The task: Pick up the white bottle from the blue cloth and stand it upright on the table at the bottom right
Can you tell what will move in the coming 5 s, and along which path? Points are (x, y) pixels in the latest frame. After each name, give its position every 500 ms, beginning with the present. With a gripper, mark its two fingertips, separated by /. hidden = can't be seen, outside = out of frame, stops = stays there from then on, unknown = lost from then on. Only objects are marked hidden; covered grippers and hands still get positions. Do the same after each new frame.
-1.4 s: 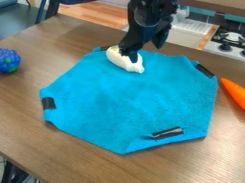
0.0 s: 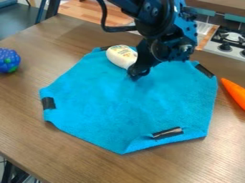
white bottle: (124, 58) (124, 58) (123, 57) (123, 54) (122, 51) (123, 44) (129, 53) (132, 66) (134, 85) (145, 113) (168, 144)
robot gripper: (134, 80)/(155, 65) (135, 79)/(150, 70) (137, 76)/(148, 70) (138, 69)/(148, 63) (139, 62)/(148, 55) (140, 46)/(149, 40) (143, 48)/(155, 42) (143, 55)/(157, 50) (142, 71)/(159, 66) (154, 97)/(174, 91) (184, 126)/(204, 120)

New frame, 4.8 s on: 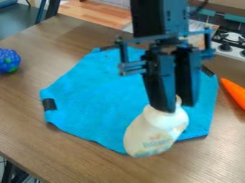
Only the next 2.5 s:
white bottle: (156, 130) (186, 163) (202, 161) (203, 160) (202, 163) (202, 165)
robot gripper: (167, 112)/(188, 105) (206, 145)/(225, 138) (215, 140)/(234, 132) (211, 139)/(230, 131) (207, 143)/(227, 134) (206, 145)/(226, 135)

